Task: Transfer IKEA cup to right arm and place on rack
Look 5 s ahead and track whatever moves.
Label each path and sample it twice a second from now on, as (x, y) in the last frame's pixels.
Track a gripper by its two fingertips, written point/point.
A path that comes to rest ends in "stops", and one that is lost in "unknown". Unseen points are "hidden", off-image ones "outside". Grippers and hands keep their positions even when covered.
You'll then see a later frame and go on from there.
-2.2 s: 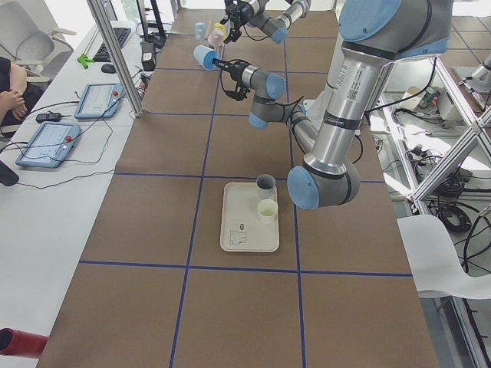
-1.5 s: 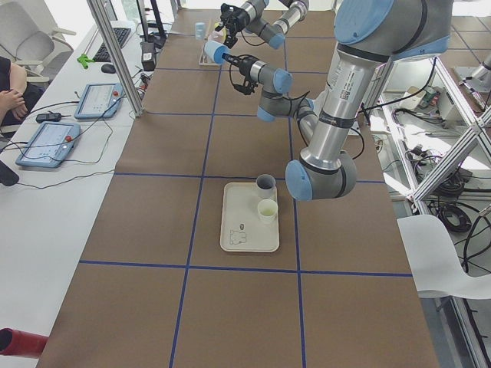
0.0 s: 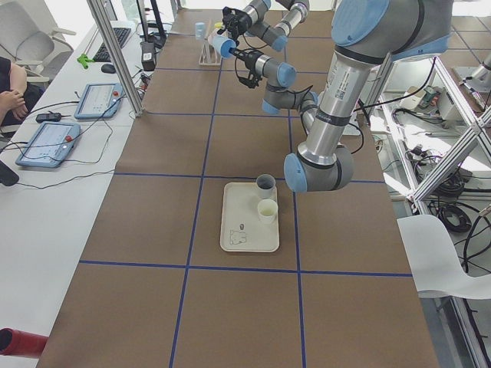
light blue cup: (223, 47) (225, 46) (227, 45) (228, 44) (228, 43) (219, 37) (210, 32) (199, 24) (190, 16) stops
robot's left gripper: (230, 50)/(230, 50) (232, 50)/(231, 50) (232, 49)/(232, 49) (235, 49)/(235, 49) (238, 46)/(237, 46) (243, 48)/(233, 42) (245, 48)/(232, 40) (244, 53)/(234, 40) (245, 63)/(237, 44) (248, 81)/(241, 60) (250, 90)/(243, 69)
robot's right gripper: (218, 36)/(221, 52) (218, 36)/(222, 53) (218, 36)/(222, 53) (219, 37)/(222, 53) (218, 40)/(221, 53) (217, 40)/(220, 52) (207, 33)/(210, 44) (185, 17)/(188, 28) (176, 11)/(180, 16) (177, 10)/(179, 7) (179, 11)/(182, 6)

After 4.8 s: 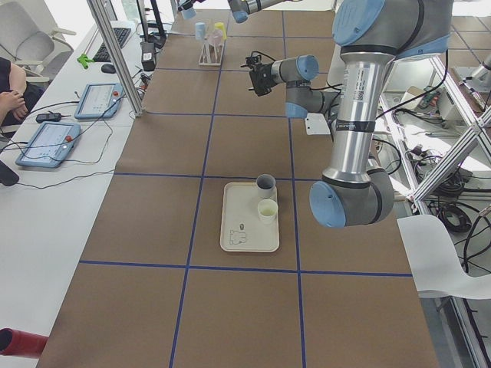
light blue cup: (188, 11) (193, 18) (198, 25) (201, 31) (200, 33) stops
robot's left gripper: (249, 88)/(242, 67) (250, 92)/(243, 71) (249, 93)/(243, 72) (249, 93)/(243, 72) (250, 92)/(243, 71) (250, 91)/(243, 70) (246, 99)/(240, 78) (251, 122)/(249, 101) (255, 161)/(259, 141) (259, 187)/(265, 169) (261, 206)/(269, 188)
robot's right gripper: (178, 10)/(180, 5) (184, 19)/(186, 13) (189, 25)/(190, 18) (192, 27)/(193, 21) (192, 28)/(193, 21) (192, 27)/(193, 18) (195, 14)/(195, 7) (207, 2)/outside (215, 2)/outside stops

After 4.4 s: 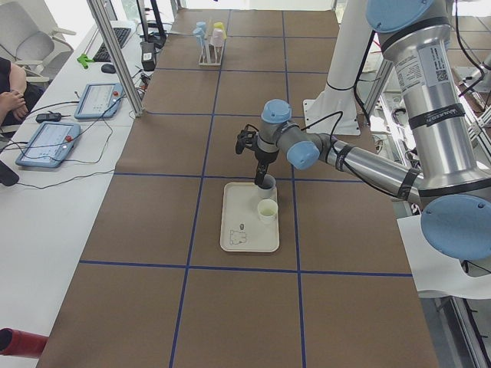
cream cup: (267, 211) (267, 211) (267, 211) (267, 211) (267, 211) (267, 211) (267, 211) (267, 211) hidden (187, 173) (191, 144)
robot's left gripper: (258, 183)/(263, 165) (261, 202)/(269, 184) (258, 219)/(267, 201) (256, 226)/(265, 208) (256, 228)/(265, 209) (259, 227)/(267, 208) (263, 222)/(267, 213) (266, 215)/(267, 214) (235, 213)/(235, 213) (197, 182)/(197, 181) (190, 145)/(190, 144)
robot's right gripper: (215, 2)/(213, 1) (215, 4)/(213, 3) (215, 5)/(213, 4) (214, 5)/(213, 5) (215, 6)/(213, 6) (214, 6)/(213, 6) (215, 6)/(213, 6) (215, 6)/(213, 6) (215, 6)/(213, 6) (215, 8)/(213, 8) (213, 10)/(213, 12)

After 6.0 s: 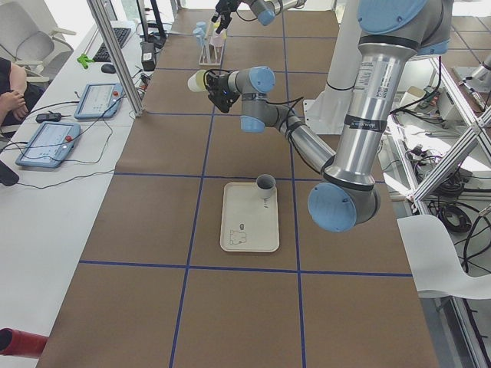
cream cup: (199, 81) (204, 74) (210, 67) (216, 62) (223, 59) (230, 55) (233, 53) (234, 51) (234, 50) (234, 49) (230, 47)
robot's left gripper: (208, 88)/(208, 88) (215, 70)/(214, 70) (220, 65)/(219, 65) (226, 64)/(225, 64) (234, 57)/(233, 57) (238, 58)/(238, 58) (242, 55)/(241, 55) (242, 53)/(242, 53) (243, 54)/(242, 54) (248, 57)/(240, 52) (251, 58)/(239, 51)
robot's right gripper: (212, 23)/(216, 34) (216, 27)/(221, 42) (222, 32)/(226, 49) (222, 37)/(226, 53) (222, 40)/(227, 56) (223, 41)/(227, 57) (223, 42)/(228, 58) (224, 42)/(229, 58) (224, 43)/(228, 58) (224, 45)/(226, 57) (216, 37)/(219, 49)

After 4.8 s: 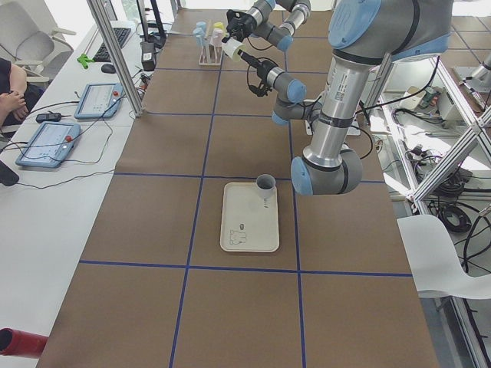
cream cup: (233, 49) (224, 44) (214, 39) (206, 34) (210, 33) (213, 33) (216, 33) (217, 36) (217, 38) (217, 41) (217, 43)
robot's left gripper: (250, 59)/(239, 51) (254, 60)/(244, 51) (258, 77)/(250, 62) (250, 99)/(242, 80) (248, 119)/(241, 98) stops
robot's right gripper: (221, 42)/(224, 53) (206, 28)/(209, 39) (199, 28)/(201, 34) (197, 28)/(199, 29) (198, 21)/(199, 17) (203, 21)/(204, 16) (207, 26)/(208, 21) (208, 29)/(209, 23) (209, 33)/(210, 27) (211, 37)/(211, 31) (212, 37)/(213, 29)

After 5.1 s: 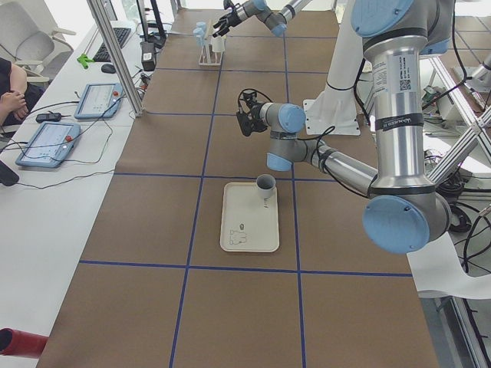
grey cup: (265, 186) (265, 186) (265, 186) (265, 186) (265, 186) (265, 186) (265, 186) (265, 184) (262, 177) (244, 147) (226, 117)
robot's left gripper: (249, 121)/(242, 99) (250, 135)/(246, 113) (257, 159)/(257, 137) (266, 179)/(268, 159) (262, 190)/(264, 171) (262, 196)/(264, 178) (265, 199)/(266, 183) (265, 190)/(265, 190) (262, 179)/(262, 179) (240, 141)/(240, 141) (225, 107)/(225, 107)
robot's right gripper: (212, 37)/(213, 28) (218, 34)/(217, 27) (222, 30)/(220, 25) (223, 29)/(221, 25) (222, 29)/(221, 26) (222, 29)/(220, 26) (222, 30)/(220, 26) (222, 30)/(220, 26) (222, 30)/(220, 27) (221, 30)/(219, 27) (217, 28)/(217, 31)

